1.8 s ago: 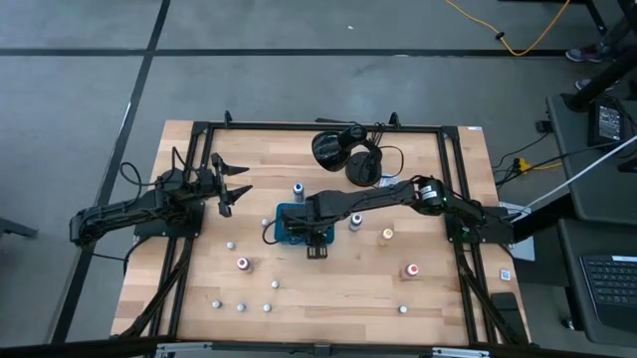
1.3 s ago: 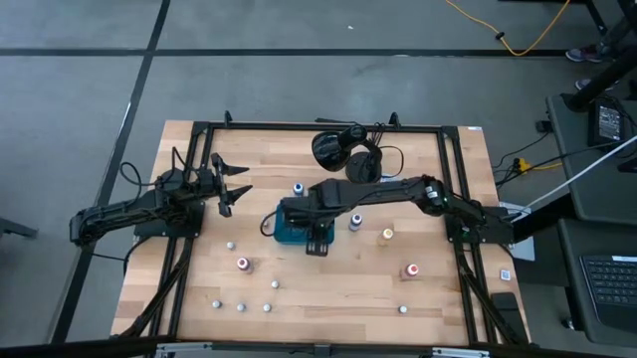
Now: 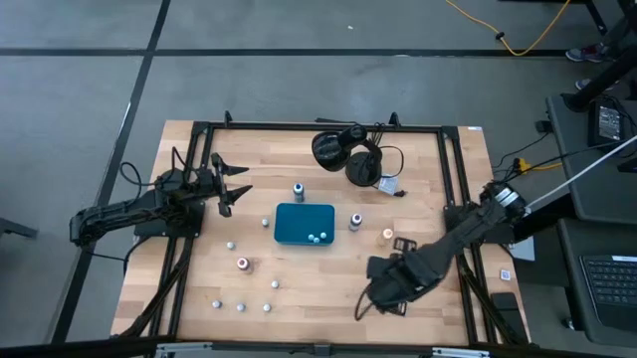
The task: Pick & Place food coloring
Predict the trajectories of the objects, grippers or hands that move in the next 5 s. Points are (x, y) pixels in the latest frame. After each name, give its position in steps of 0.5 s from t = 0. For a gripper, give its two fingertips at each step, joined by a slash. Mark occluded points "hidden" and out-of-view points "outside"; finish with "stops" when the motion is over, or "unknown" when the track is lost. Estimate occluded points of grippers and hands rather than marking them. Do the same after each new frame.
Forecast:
robot's right gripper: (390, 284)/(393, 272) (408, 315)/(410, 304) (408, 316)/(409, 305) (404, 316)/(404, 305) (402, 314)/(402, 306) (392, 315)/(393, 309) (366, 282)/(366, 276) (335, 251)/(335, 246) (314, 234)/(314, 230) stops

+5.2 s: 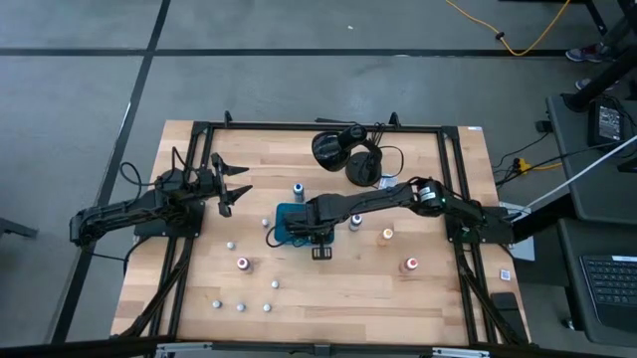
robot's right gripper: (318, 238)/(318, 233) (318, 241)/(318, 232) (317, 240)/(317, 231) (317, 246)/(316, 235) (338, 264)/(342, 245) (358, 259)/(367, 242) (392, 255)/(403, 241) (406, 255)/(420, 244) (404, 263)/(418, 253) (405, 268)/(415, 260) (404, 275)/(411, 269)

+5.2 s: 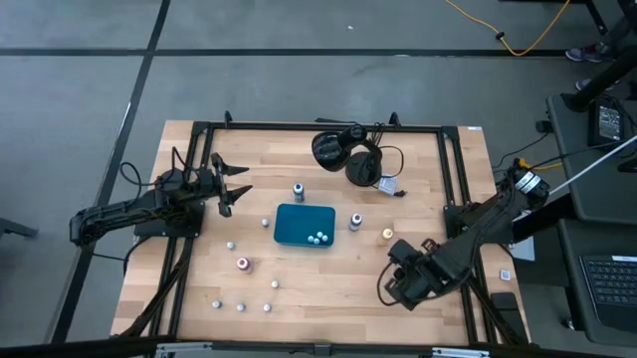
robot's right gripper: (399, 275)/(405, 269) (379, 263)/(384, 256) (349, 247)/(354, 239) (327, 223)/(331, 216) (322, 216)/(326, 209) (322, 216)/(326, 209) (324, 216)/(328, 209) (324, 219)/(329, 209) (324, 218)/(330, 207) (325, 212)/(331, 200) (338, 227)/(343, 214)

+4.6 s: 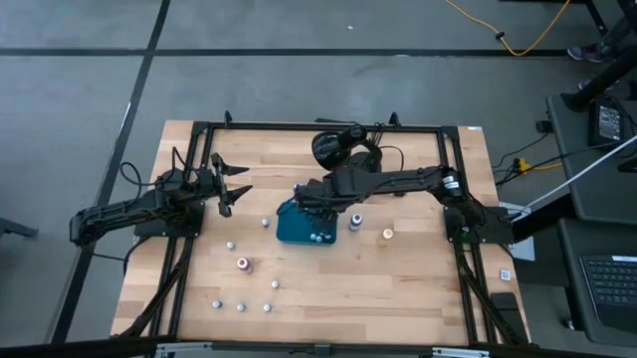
robot's right gripper: (327, 211)/(333, 200) (339, 230)/(347, 217) (361, 231)/(373, 218) (382, 238)/(394, 226) (381, 243)/(393, 232) (381, 241)/(388, 234) (380, 239)/(385, 233) (361, 237)/(365, 231) (335, 227)/(338, 219) (330, 221)/(332, 214) (329, 224)/(332, 217)

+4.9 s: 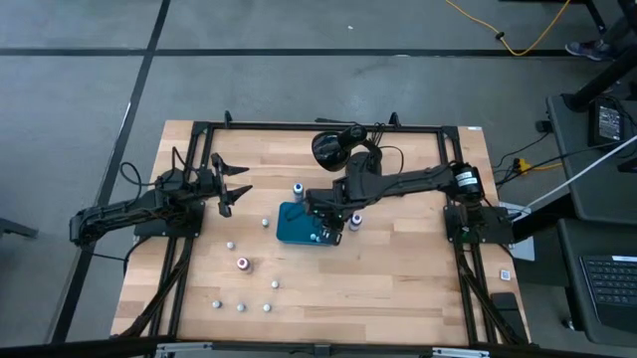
robot's right gripper: (330, 224)/(333, 216) (330, 225)/(333, 218) (328, 227)/(331, 218) (328, 224)/(332, 214) (348, 220)/(352, 209) (357, 207)/(361, 196) (367, 202)/(374, 191) (365, 209)/(372, 200) (357, 227)/(362, 217) stops

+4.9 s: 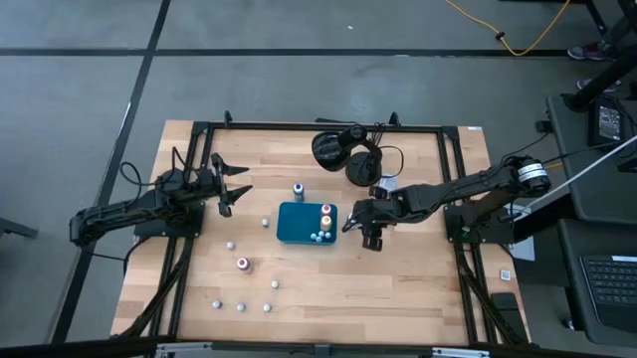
robot's right gripper: (358, 228)/(360, 217) (353, 225)/(356, 210) (349, 223)/(352, 208) (349, 221)/(351, 214) (346, 219)/(348, 211) (312, 219)/(313, 210) (307, 212)/(307, 204) (308, 211)/(309, 204) (309, 214)/(310, 203) (304, 213)/(305, 198) (292, 201)/(300, 188)

